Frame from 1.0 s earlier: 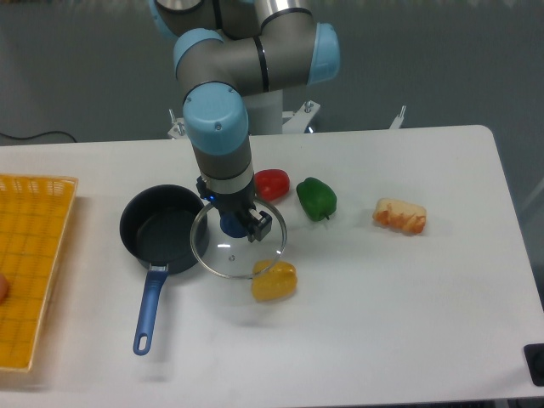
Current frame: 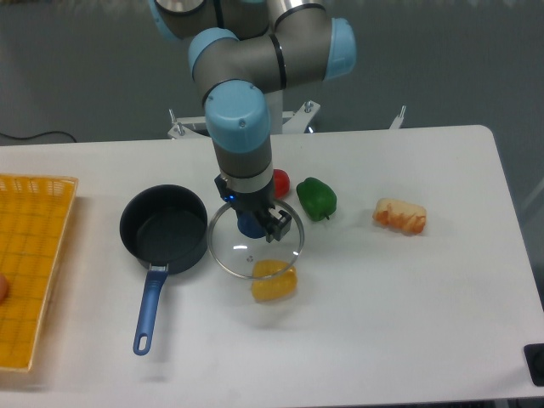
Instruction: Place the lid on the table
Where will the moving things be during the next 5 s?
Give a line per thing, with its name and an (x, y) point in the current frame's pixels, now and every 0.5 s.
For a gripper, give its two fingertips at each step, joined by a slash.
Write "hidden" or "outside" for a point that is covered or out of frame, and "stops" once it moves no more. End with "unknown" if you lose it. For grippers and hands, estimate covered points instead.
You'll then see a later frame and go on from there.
glass lid with blue knob: (256, 239) (282, 242) (309, 250) (332, 256) (347, 263) (353, 272) (355, 273) (355, 276) stops
gripper: (268, 236)/(245, 219) (293, 237)/(270, 220) (323, 247)/(299, 231) (346, 253)/(323, 238) (361, 258)/(338, 244) (366, 270)/(343, 256) (370, 270)/(347, 256) (368, 272)/(346, 258) (369, 275)/(346, 261) stops

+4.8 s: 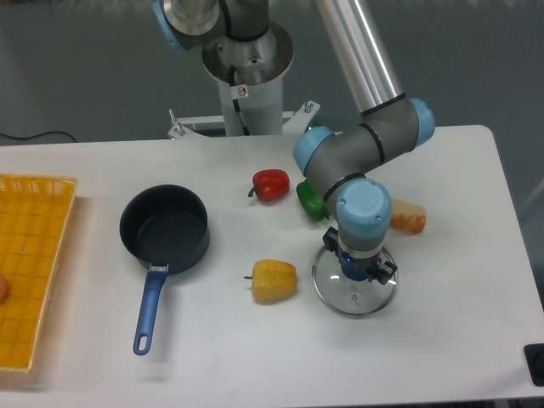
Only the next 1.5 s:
gripper: (369, 276)/(346, 262) (374, 276)/(346, 258) (379, 278)/(341, 254) (375, 286)/(334, 264)

